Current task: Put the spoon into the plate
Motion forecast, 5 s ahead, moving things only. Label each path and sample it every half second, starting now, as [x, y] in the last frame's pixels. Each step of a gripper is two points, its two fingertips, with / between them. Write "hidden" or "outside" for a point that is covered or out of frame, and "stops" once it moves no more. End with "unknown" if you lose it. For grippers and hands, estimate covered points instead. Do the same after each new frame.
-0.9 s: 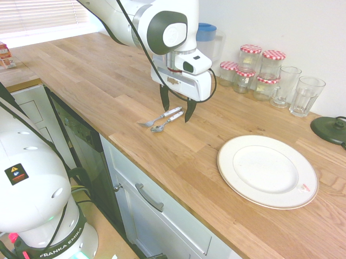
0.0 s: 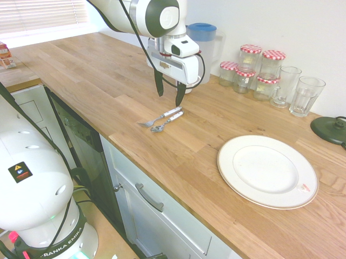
white-handled spoon: [167, 122] [167, 122] [167, 122] [167, 122] [167, 122] [167, 122] [167, 123] [168, 124] [175, 111] [203, 118] [244, 150]
robot gripper: [161, 97]/[177, 107] [163, 103]/[183, 113] [166, 107]/[186, 117] [168, 111]/[188, 121] [171, 115]/[190, 126] [173, 116]/[186, 124] [175, 117]/[181, 122] [174, 118]/[178, 121] [182, 105]/[186, 107] [211, 110]/[216, 114] [253, 141]/[257, 145]

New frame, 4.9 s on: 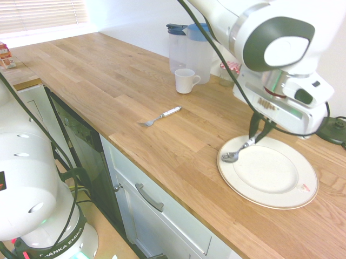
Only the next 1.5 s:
white-handled spoon: [242, 148] [256, 159] [262, 162] [264, 161]
white plate: [267, 171] [270, 169] [272, 167] [273, 166]
robot gripper: [251, 140]/[255, 144] [263, 152]/[268, 156] [268, 146]/[277, 152] [269, 131]/[284, 139]

